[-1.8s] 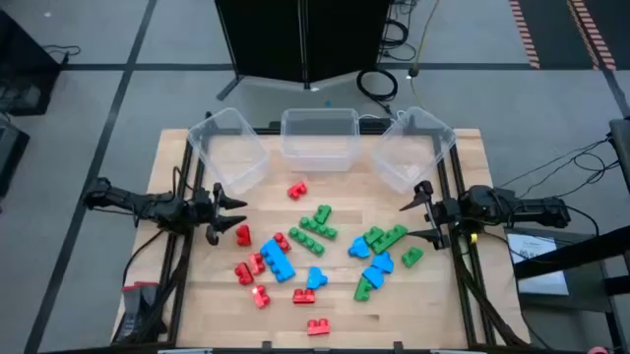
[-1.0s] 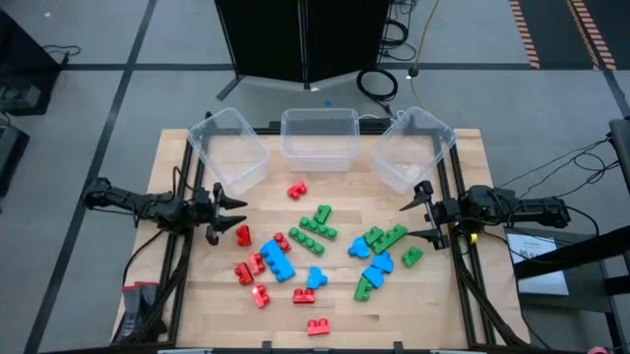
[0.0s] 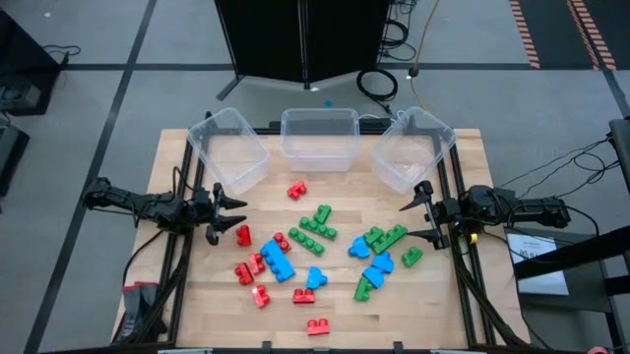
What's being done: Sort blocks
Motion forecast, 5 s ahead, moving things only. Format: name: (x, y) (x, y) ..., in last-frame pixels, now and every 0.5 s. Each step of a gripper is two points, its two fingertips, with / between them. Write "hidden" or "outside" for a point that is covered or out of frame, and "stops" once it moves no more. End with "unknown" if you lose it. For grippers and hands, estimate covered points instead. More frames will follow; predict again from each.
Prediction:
robot's left gripper: (246, 206)/(245, 218) (246, 206)/(245, 218) (244, 202)/(243, 214) (228, 187)/(224, 199) (225, 183)/(219, 194) (208, 169)/(199, 177) (202, 159)/(193, 171) (219, 169)/(212, 179) stops
robot's right gripper: (406, 233)/(399, 211) (408, 232)/(399, 211) (434, 214)/(415, 201) (441, 183)/(426, 171) (442, 184)/(427, 171) (453, 174)/(435, 163) (431, 179)/(427, 162) (409, 266)/(406, 247) (413, 274)/(408, 253) (412, 271)/(408, 252) (414, 265)/(413, 255)

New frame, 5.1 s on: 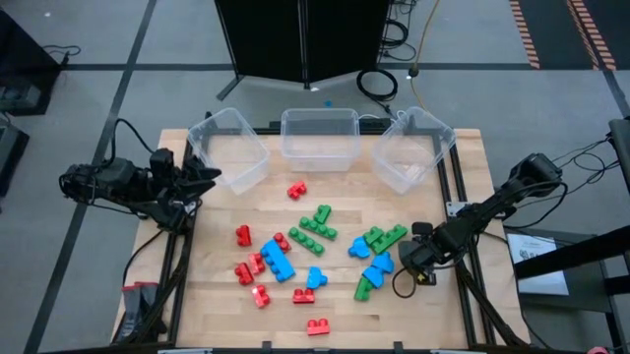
small green block: hidden hidden hidden hidden (415, 152) (391, 161) hidden (392, 162) stops
robot's right gripper: (413, 265)/(413, 255) (386, 259)/(388, 248) (385, 173)/(393, 165) (419, 127)/(430, 124) (401, 144)/(410, 140) (389, 134)/(409, 124) (374, 176)/(377, 161) (362, 241)/(362, 217) (361, 256)/(355, 234) (361, 263)/(355, 241) (365, 261)/(359, 241)

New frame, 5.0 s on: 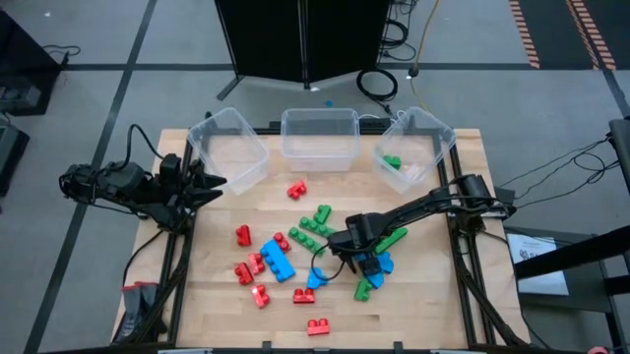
small blue block: (359, 252) (358, 249) (334, 172) (325, 137) (326, 129) hidden (316, 151) stops
robot's right gripper: (365, 261)/(359, 241) (360, 255)/(355, 238) (334, 195)/(335, 176) (319, 115)/(331, 102) (317, 137)/(330, 121) (303, 148)/(307, 124) (290, 197)/(285, 172) (296, 208)/(286, 187) (301, 204)/(291, 185) (299, 208)/(294, 200) (274, 196)/(271, 186)

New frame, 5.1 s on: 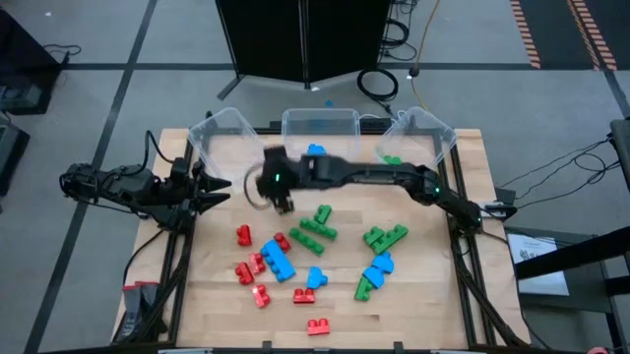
small red block: (281, 242) (281, 242) (281, 242) (281, 242) (281, 242) hidden hidden hidden hidden hidden (261, 212)
long green block: (306, 241) (306, 241) (306, 241) (306, 241) (306, 241) (306, 241) (306, 241) (310, 239) (313, 239) (320, 241) (322, 241)
robot's right gripper: (262, 183)/(261, 172) (241, 157)/(243, 146) (236, 156)/(239, 146) (235, 159)/(240, 140) (252, 188)/(250, 167) (275, 244)/(265, 228) (284, 251)/(272, 236) (289, 243)/(278, 229) (289, 236)/(282, 227) (285, 233)/(282, 228) (284, 224)/(273, 212)

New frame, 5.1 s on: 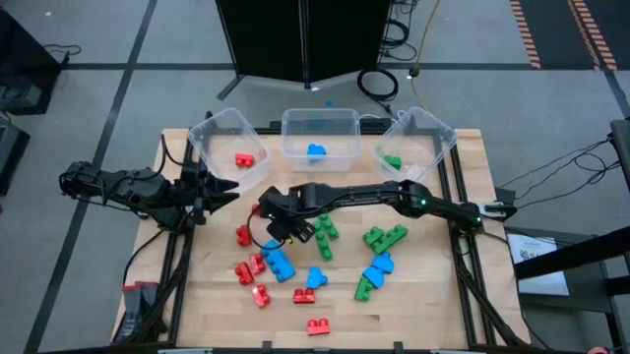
small red block: (261, 212) hidden hidden hidden hidden (254, 184) (243, 161) (236, 147) (236, 149) hidden (247, 174)
robot's right gripper: (284, 225)/(272, 213) (266, 221)/(258, 206) (253, 213)/(253, 196) (261, 217)/(261, 201) (264, 214)/(264, 208) (261, 203)/(262, 196) (248, 162)/(250, 155) (235, 146)/(238, 140) (236, 151)/(239, 146) (235, 153)/(244, 138) (258, 145)/(262, 123)

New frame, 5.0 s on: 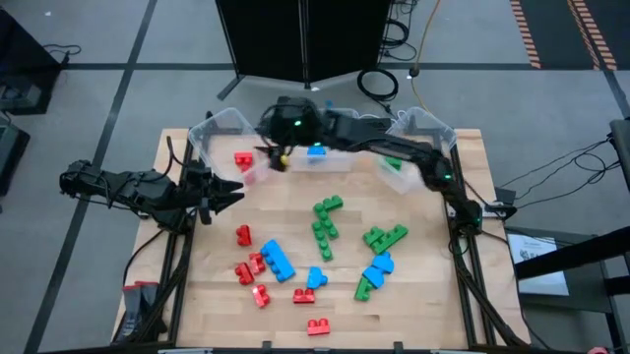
long green block: (390, 239) (390, 239) (390, 239) (390, 239) (388, 238) (387, 237) (380, 229) (384, 187) (409, 144) (408, 151) (407, 157)
robot's right gripper: (258, 145)/(262, 123) (350, 217)/(347, 196) (398, 235)/(400, 216) (395, 243)/(391, 224) (383, 248)/(380, 232) (381, 244)/(381, 235) (379, 244)/(380, 235) (368, 171)/(375, 162) (409, 139)/(419, 134) (400, 137)/(415, 129) (367, 159)/(376, 145)

